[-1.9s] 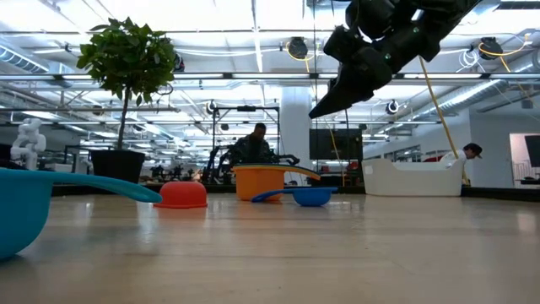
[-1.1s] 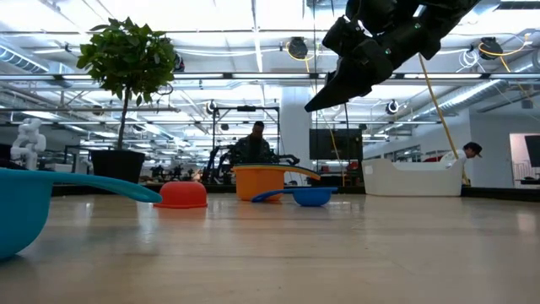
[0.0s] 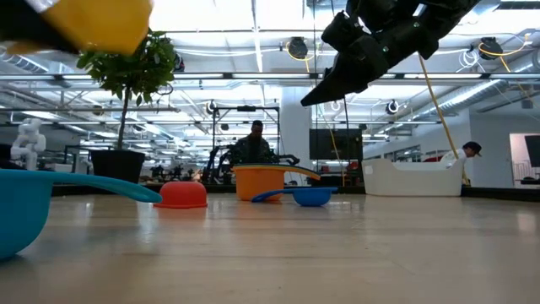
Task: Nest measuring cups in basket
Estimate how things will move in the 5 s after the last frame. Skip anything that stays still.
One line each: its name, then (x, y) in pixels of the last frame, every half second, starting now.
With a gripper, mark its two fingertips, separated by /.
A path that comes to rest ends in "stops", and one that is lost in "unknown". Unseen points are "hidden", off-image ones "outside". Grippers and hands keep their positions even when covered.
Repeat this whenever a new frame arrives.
yellow measuring cup: (93, 21) (127, 5) (176, 8) (194, 2) hidden hidden hidden hidden hidden hidden hidden
robot's left gripper: (81, 54)/(81, 53) (158, 16)/(159, 15) (180, 31)/(182, 29) (200, 4)/(201, 3) outside outside outside outside outside stops
robot's right gripper: (310, 97)/(307, 101) (289, 51)/(287, 55) (289, 19)/(292, 8) (276, 9)/outside (240, 1)/outside outside outside outside outside outside outside

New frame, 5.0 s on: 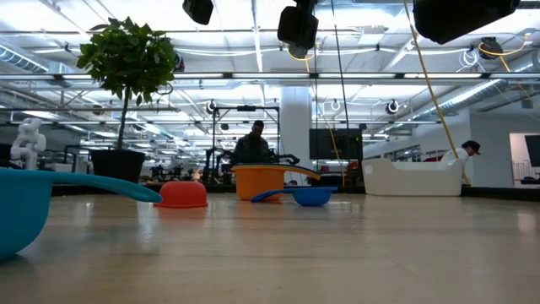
yellow measuring cup: hidden hidden hidden hidden hidden hidden hidden hidden (281, 7) (276, 22) (269, 38)
robot's right gripper: outside outside outside outside outside outside outside outside outside (318, 5)/(318, 5) (307, 25)/(307, 25)

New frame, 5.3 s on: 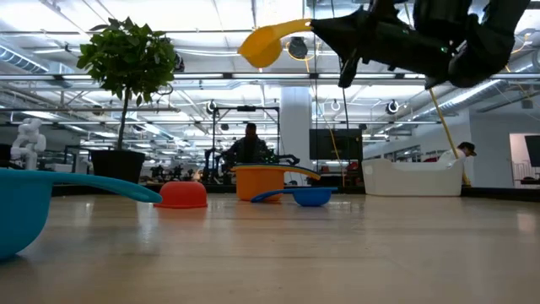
yellow measuring cup: (267, 43) (266, 89) (256, 101) (247, 114) (245, 134) (248, 138) (250, 140) (256, 143) (260, 146) (261, 149) (263, 152)
robot's right gripper: (312, 27)/(312, 27) (309, 67)/(309, 67) (308, 65)/(308, 65) (293, 89)/(293, 89) (288, 107)/(288, 107) (293, 114)/(293, 114) (293, 115)/(293, 115) (297, 118)/(297, 118) (303, 124)/(303, 125) (305, 130)/(305, 139) (307, 139)/(309, 154)

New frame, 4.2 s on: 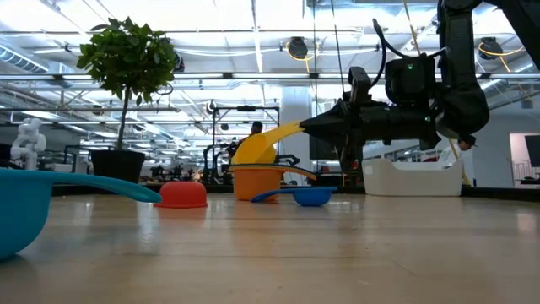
yellow measuring cup: (260, 147) (262, 150) (264, 154) (266, 157) (266, 157) (266, 157) (265, 162) (263, 169) stops
robot's right gripper: (304, 126)/(304, 128) (305, 128)/(306, 142) (307, 140)/(310, 155) (287, 106)/(289, 117) (267, 134)/(267, 135) (268, 131)/(268, 131) (267, 130)/(267, 130) (266, 148)/(266, 148) (264, 140)/(264, 140) (286, 111)/(286, 111) (308, 73)/(308, 73)

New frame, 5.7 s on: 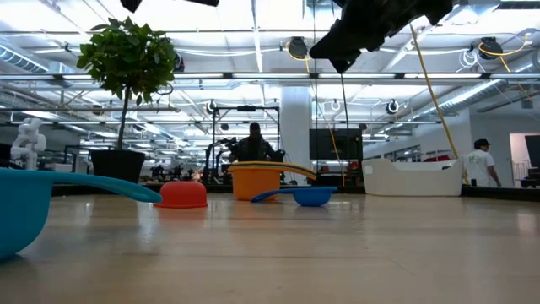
teal measuring cup: (35, 203) (35, 203) (35, 203) (33, 199) (21, 177) (30, 196) (34, 190) (34, 189) (34, 188) (34, 187) (32, 183)
robot's left gripper: (220, 2)/outside (273, 18)/outside (122, 127)/(149, 122) (42, 125)/(81, 128) (17, 188)/(75, 205) (3, 202)/(61, 221) outside/(50, 238) outside/(20, 276) (4, 255)/(19, 273) (13, 248)/(24, 265) (27, 239)/(34, 254)
robot's right gripper: (316, 51)/(316, 51) (353, 47)/(353, 47) outside outside outside outside outside outside outside outside outside

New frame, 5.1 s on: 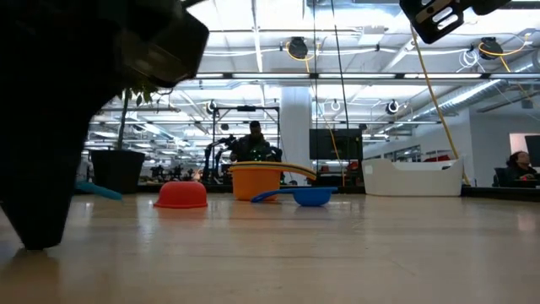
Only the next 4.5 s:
teal measuring cup: (32, 182) (42, 150) (89, 81) (142, 17) (178, 6) (175, 2) (168, 1) stops
robot's left gripper: (29, 235)/(35, 248) (56, 204)/(57, 211) (170, 112)/(176, 97) outside outside outside outside outside outside outside

